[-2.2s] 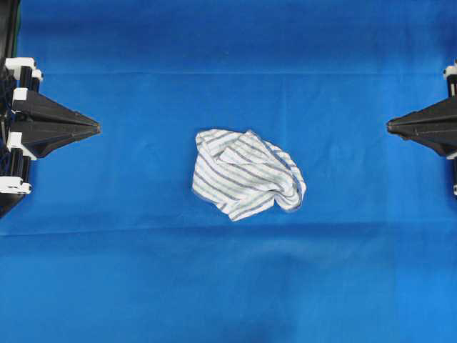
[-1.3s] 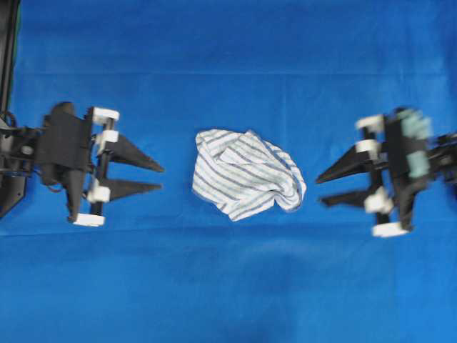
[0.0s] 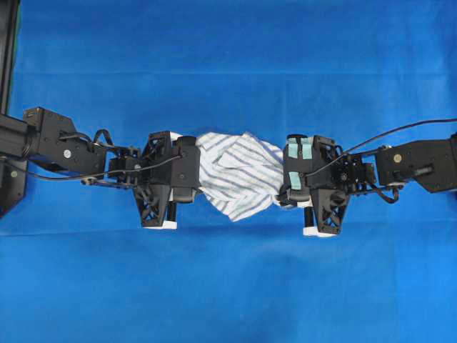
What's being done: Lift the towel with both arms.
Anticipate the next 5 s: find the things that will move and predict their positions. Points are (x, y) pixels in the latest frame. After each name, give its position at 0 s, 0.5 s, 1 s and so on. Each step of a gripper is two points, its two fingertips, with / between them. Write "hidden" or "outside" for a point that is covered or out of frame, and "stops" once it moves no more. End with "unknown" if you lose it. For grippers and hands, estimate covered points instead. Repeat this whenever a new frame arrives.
white towel with blue stripes: (244, 174) (239, 178) (257, 164) (253, 119) (254, 120) (261, 156) (261, 156) (261, 156) (261, 156) (258, 156) (257, 143)
robot's left gripper: (206, 190)/(205, 193) (205, 183)/(205, 186) (190, 159)/(190, 164) (155, 95)/(155, 101) (161, 88)/(160, 111) (163, 65)/(159, 139) (199, 109)/(198, 167) (232, 150)/(229, 196) (232, 161)/(230, 196) (225, 178)/(225, 182) (213, 155)/(213, 159)
robot's right gripper: (280, 203)/(280, 189) (280, 197)/(279, 181) (297, 161)/(297, 142) (319, 111)/(320, 87) (316, 101)/(317, 75) (312, 112)/(320, 40) (310, 159)/(318, 108) (303, 179)/(310, 137) (298, 178)/(304, 143) (300, 166)/(303, 153) (301, 138)/(304, 123)

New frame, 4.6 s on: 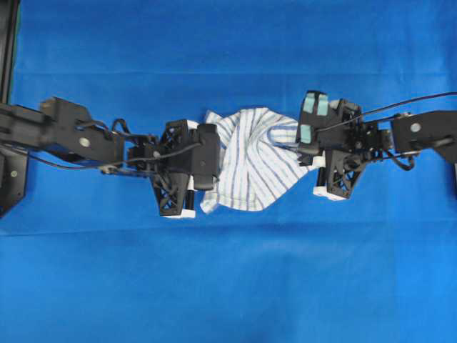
white towel with blue stripes: (257, 156) (257, 140) (246, 97) (237, 86) (232, 104) (227, 122) (226, 126) stops
robot's left gripper: (223, 177)/(223, 180) (208, 146)/(208, 150) (180, 81)/(180, 86) (150, 31)/(150, 38) (149, 19)/(149, 50) (155, 20)/(154, 95) (180, 78)/(179, 135) (183, 115)/(183, 160) (190, 126)/(190, 167) (186, 146)/(186, 151) (187, 134)/(187, 139)
robot's right gripper: (300, 164)/(302, 151) (304, 128)/(308, 113) (324, 53)/(330, 32) outside (322, 15)/outside (310, 52)/outside (285, 100)/(299, 47) (266, 140)/(276, 98) (261, 147)/(272, 108) (262, 135)/(266, 121) (271, 115)/(275, 100)

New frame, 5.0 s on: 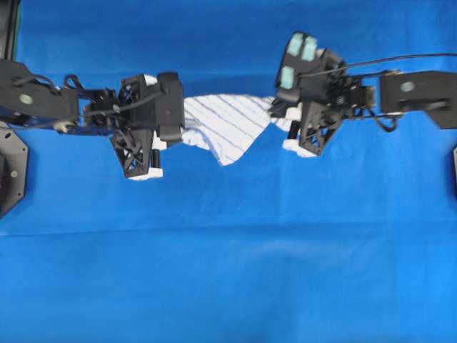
white towel with blue stripes: (223, 124) (233, 86) (237, 45) (234, 40) (231, 114) (230, 136) (230, 136) (230, 136) (232, 130) (236, 123) (237, 104)
robot's left gripper: (187, 134)/(187, 139) (192, 96)/(193, 103) (188, 46)/(189, 54) (186, 30)/(186, 47) (171, 4)/(175, 78) (198, 90)/(195, 150) (192, 133)/(188, 183) (191, 151)/(188, 194) (186, 172)/(186, 176) (192, 152)/(192, 157) (200, 98)/(200, 104)
robot's right gripper: (270, 115)/(275, 100) (297, 54)/(304, 35) outside outside (316, 7)/outside (283, 110)/(297, 54) (273, 157)/(282, 111) (268, 176)/(275, 136) (267, 158)/(270, 145) (272, 140)/(275, 126) (293, 83)/(298, 64)

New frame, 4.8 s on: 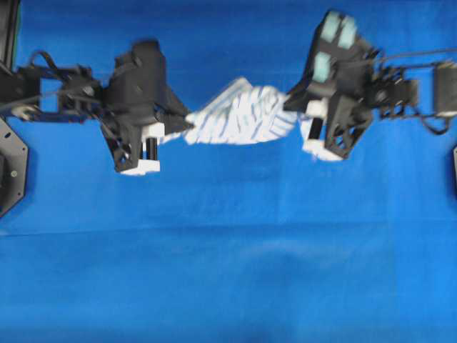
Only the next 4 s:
white towel with blue stripes: (238, 118) (236, 81) (237, 63) (252, 122) (253, 131) stops
robot's left gripper: (201, 120)/(201, 125) (191, 60)/(191, 66) (188, 44)/(188, 51) (186, 8)/(188, 87) (196, 28)/(198, 100) (205, 66)/(208, 125) (205, 89)/(207, 141) (205, 107)/(207, 154) (208, 117)/(209, 160)
robot's right gripper: (284, 108)/(288, 91) (309, 43)/(316, 21) (317, 24)/(324, 1) (310, 46)/outside (301, 66)/(321, 2) (293, 113)/(307, 59) (283, 135)/(293, 89) (274, 149)/(282, 108) (271, 158)/(280, 119)

